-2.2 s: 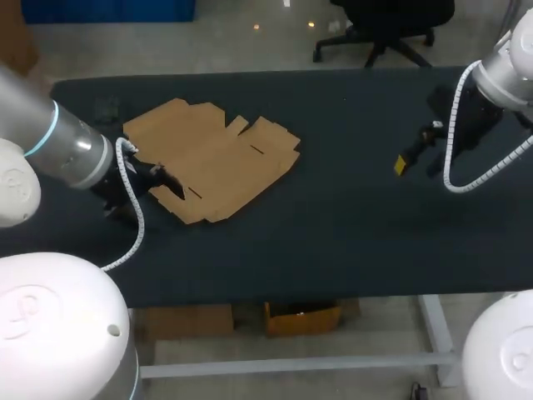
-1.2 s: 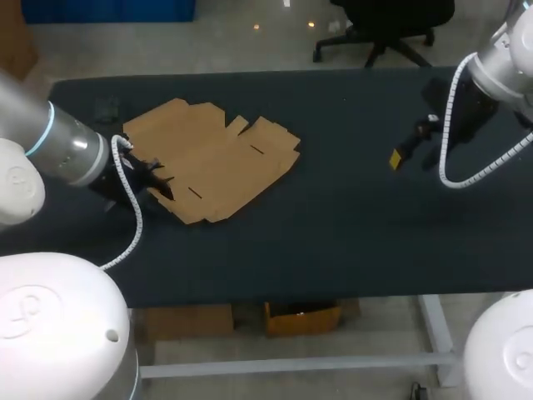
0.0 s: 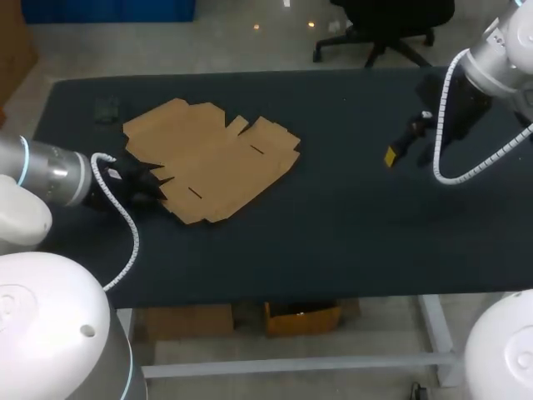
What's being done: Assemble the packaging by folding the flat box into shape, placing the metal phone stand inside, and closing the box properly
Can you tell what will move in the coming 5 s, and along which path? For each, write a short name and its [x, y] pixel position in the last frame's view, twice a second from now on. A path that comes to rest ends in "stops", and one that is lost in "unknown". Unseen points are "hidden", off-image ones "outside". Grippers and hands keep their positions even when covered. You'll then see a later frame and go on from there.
flat cardboard box: [209, 162] [209, 162] [209, 162] [220, 167] [236, 173] [253, 181] [267, 188] [279, 194] [288, 198] [293, 197] [294, 197]
robot's left gripper: [157, 201] [157, 199] [160, 199] [165, 198] [176, 200] [185, 204] [197, 205] [205, 207] [214, 205] [218, 202] [219, 201]
robot's right gripper: [409, 160] [408, 159] [408, 159] [408, 160] [408, 160] [409, 159] [413, 161] [417, 163] stops

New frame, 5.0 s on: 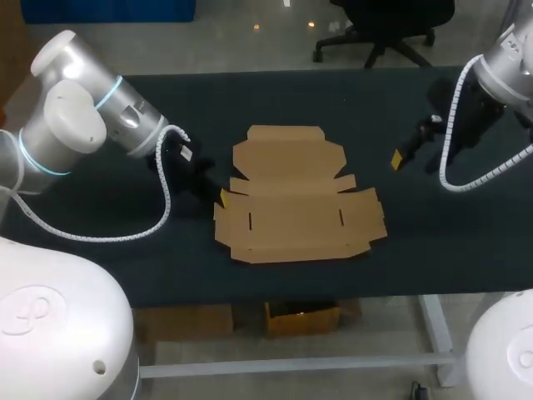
robot's left gripper: [219, 201] [220, 203] [222, 202] [218, 202] [211, 198] [210, 207] [215, 211] [217, 210] [215, 211] [210, 206] [195, 188]

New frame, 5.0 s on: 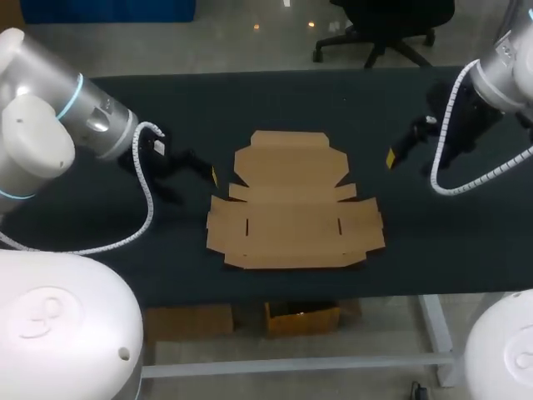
robot's left gripper: [195, 188] [185, 171] [182, 166] [183, 173] [185, 170] [185, 169] [196, 173] [206, 176] [209, 175] stops
robot's right gripper: [413, 166] [415, 171] [418, 169] [421, 167] [422, 167] [422, 167] [410, 171] [401, 175] [396, 178] [396, 182] [392, 182]

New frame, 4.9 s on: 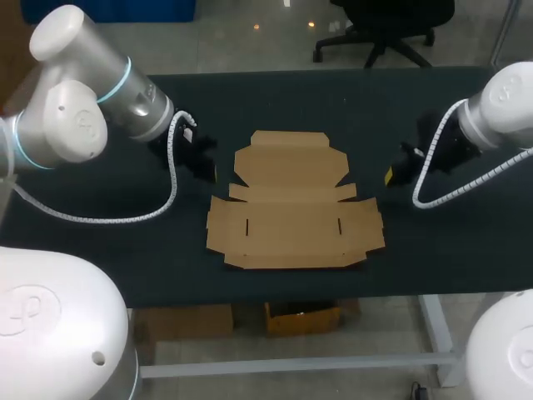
robot's left gripper: [211, 174] [214, 174] [216, 181] [219, 184] [222, 184] [224, 185] [225, 187] [226, 188] [229, 188] stops
robot's right gripper: [393, 181] [384, 184] [377, 186] [374, 188] [372, 191] [372, 193] [368, 192] [364, 193] [361, 192] stops

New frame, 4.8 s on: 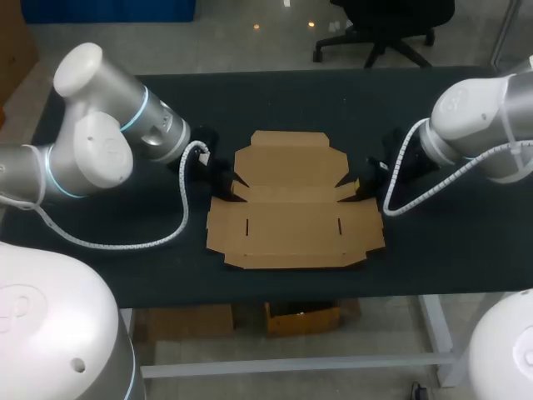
robot's left gripper: [229, 188] [232, 188] [234, 187] [236, 187] [238, 187] [239, 187] [242, 185] [244, 185] [246, 186] [247, 186] [250, 186]
robot's right gripper: [360, 191] [359, 191] [358, 190] [356, 189] [354, 189] [353, 189] [352, 188] [345, 186] [341, 186] [338, 186] [336, 187]

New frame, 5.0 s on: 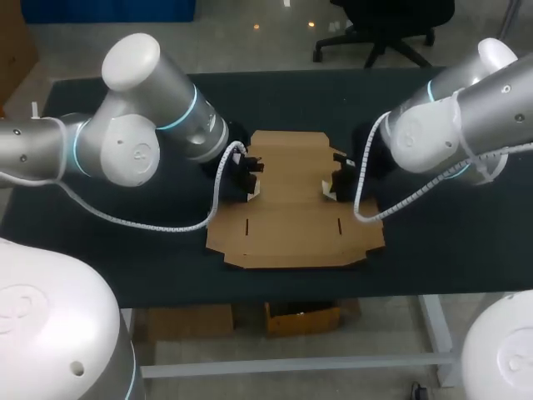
robot's left gripper: [250, 186] [253, 188] [254, 189] [257, 190] [258, 191] [256, 187] [249, 183] [237, 180] [227, 182] [223, 192] [219, 207]
robot's right gripper: [336, 187] [334, 189] [333, 190] [333, 192] [332, 193] [337, 188] [347, 188] [357, 189] [369, 187] [373, 190] [376, 205]

